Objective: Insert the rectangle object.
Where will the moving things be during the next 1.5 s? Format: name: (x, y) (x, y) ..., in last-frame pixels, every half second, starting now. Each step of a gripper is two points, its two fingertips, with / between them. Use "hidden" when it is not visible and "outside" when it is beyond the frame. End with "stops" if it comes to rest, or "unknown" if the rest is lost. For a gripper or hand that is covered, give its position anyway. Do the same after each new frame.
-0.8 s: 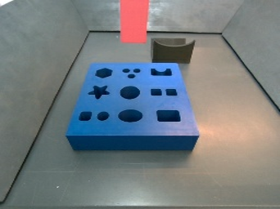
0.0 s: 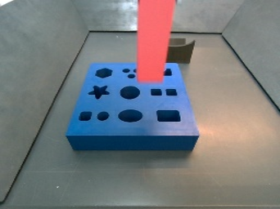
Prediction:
red rectangular block: (156, 31) (168, 59) (177, 80) (180, 92)
robot gripper: (138, 2)/(176, 3) (151, 43)/(189, 44) (161, 72)/(197, 73) (166, 85)/(199, 85)

